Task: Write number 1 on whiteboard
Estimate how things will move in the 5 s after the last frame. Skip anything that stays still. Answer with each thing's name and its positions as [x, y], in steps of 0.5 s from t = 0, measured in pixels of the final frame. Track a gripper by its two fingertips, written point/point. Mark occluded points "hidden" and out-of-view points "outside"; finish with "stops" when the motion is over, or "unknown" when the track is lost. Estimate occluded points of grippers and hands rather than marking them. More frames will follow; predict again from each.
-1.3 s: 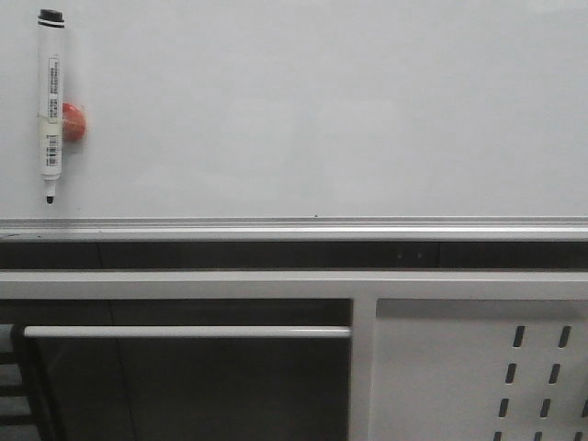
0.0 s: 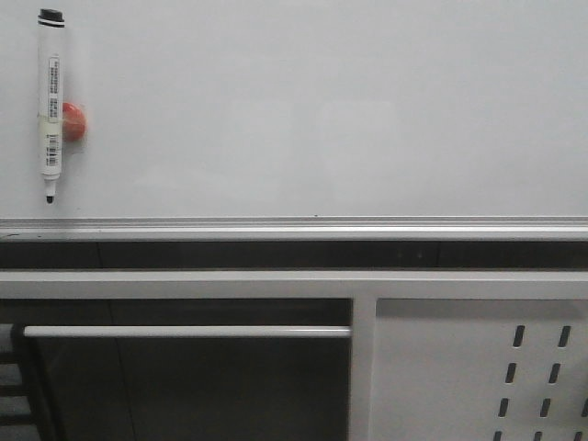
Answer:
left gripper: outside outside outside outside outside outside outside outside [52, 153]/[8, 199] [82, 171]/[46, 215] [88, 169]/[69, 206]

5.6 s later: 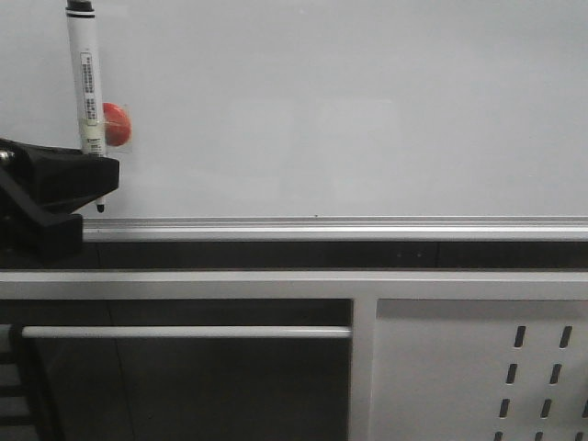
white marker with red magnet: [91, 105] [119, 109] [141, 106] [157, 106] [172, 107] [174, 108] [173, 109] [173, 110] [145, 114] [202, 113] [200, 6]
left gripper: [118, 175]/[96, 167] [140, 200]/[115, 176] [138, 198]/[112, 168] [145, 199]/[120, 167] [152, 200]/[129, 166] [154, 201]/[131, 166] [154, 201]/[131, 166] [154, 202]/[131, 166] [162, 227]/[112, 136] [83, 32]/[55, 9] outside
right gripper: outside outside outside outside [311, 11]/[335, 7] [274, 18]/[304, 21] [228, 26]/[265, 38] [182, 34]/[226, 55] [159, 29]/[206, 55] [210, 43]/[252, 56] outside

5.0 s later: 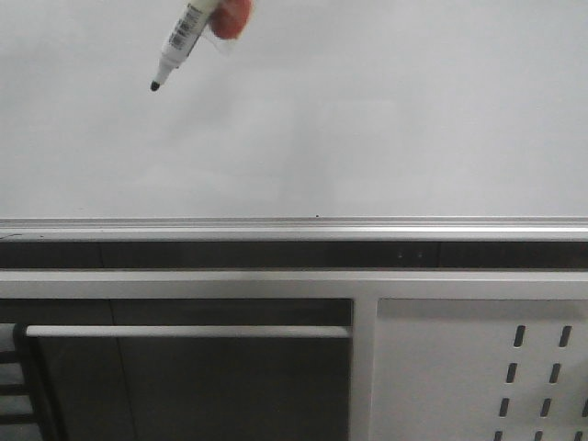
white marker with red magnet: [200, 6] [234, 2] [303, 2] [381, 2] hidden hidden [411, 17] [410, 97] [369, 141] [285, 156] [226, 148]
right gripper: outside outside outside outside outside outside outside [421, 120]/[448, 103] [379, 128]/[409, 109] [296, 122]/[334, 120] [238, 98]/[282, 112]

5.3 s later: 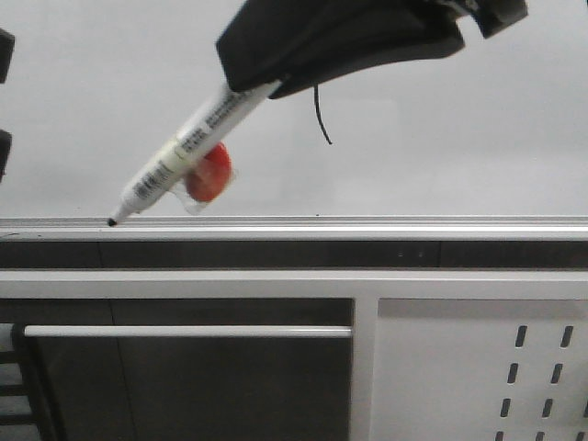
white marker with red magnet: [213, 122] [266, 162] [239, 103] [231, 104] [226, 96] [227, 93] [227, 90] [197, 62] [133, 15] [129, 29] [142, 60]
left gripper: [7, 154]/[10, 57] [95, 186]/[90, 116] [152, 188]/[151, 117] [182, 194]/[177, 126] [181, 179]/[172, 130] [182, 174]/[170, 132] [182, 171]/[169, 131] [169, 136]/[151, 105] [133, 56]/[112, 35] [139, 73]/[114, 54] [156, 117]/[127, 98]
right gripper: [225, 67]/[272, 90] [289, 102]/[329, 122] [270, 27]/[312, 55] [265, 22]/[307, 50] [263, 15]/[303, 44] [262, 13]/[306, 44] [292, 4]/[332, 16] outside outside outside outside

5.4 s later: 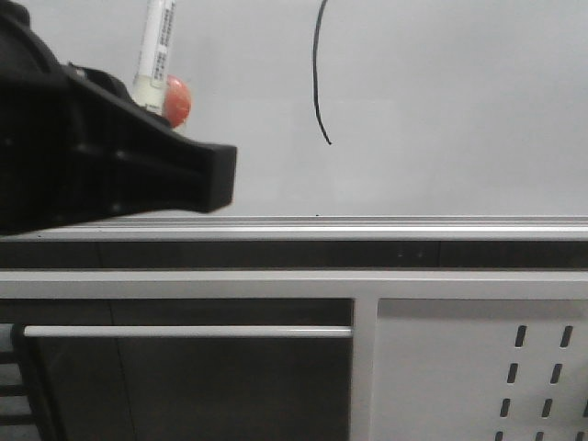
white marker with red magnet: [152, 85] [148, 110] [152, 85] [161, 51] [141, 32] [119, 36] [114, 40] [112, 43] [149, 47] [187, 49] [202, 16]
left gripper: [170, 152]/[138, 133] [165, 175]/[136, 156] [163, 152]/[134, 133] [172, 119]/[145, 106] [154, 99]/[127, 90] [134, 100]/[107, 94] [131, 101]/[104, 96] [134, 105]/[108, 102] [170, 104]/[144, 105] [211, 98]/[184, 100] [231, 53]/[203, 59]

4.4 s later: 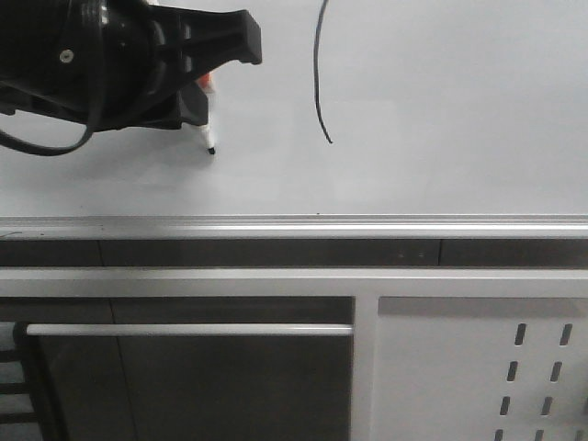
white marker with red magnet: [184, 59] [201, 11] [207, 37] [180, 73] [162, 91] [137, 81] [132, 80] [130, 81] [123, 82] stops
left gripper: [206, 110]/[179, 112] [230, 48]/[202, 53] [234, 75]/[208, 82] [206, 113]/[181, 120] [186, 132]/[162, 139] [161, 121]/[138, 128] [157, 118]/[134, 126] [163, 121]/[132, 132] [176, 129]/[123, 146] [109, 81]/[70, 108] outside

